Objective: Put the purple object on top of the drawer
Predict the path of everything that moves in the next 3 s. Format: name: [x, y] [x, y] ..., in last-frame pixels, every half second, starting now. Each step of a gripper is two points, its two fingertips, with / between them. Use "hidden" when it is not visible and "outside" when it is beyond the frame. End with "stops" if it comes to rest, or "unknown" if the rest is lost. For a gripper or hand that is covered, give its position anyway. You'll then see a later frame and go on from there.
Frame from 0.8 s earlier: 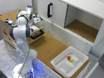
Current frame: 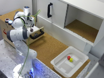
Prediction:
gripper: [31, 27]/[26, 26] [34, 29]/[29, 27] [34, 30]/[30, 28] [33, 29]/[31, 28] [32, 25]/[31, 25] [29, 19]/[27, 18] [25, 17]/[23, 18]

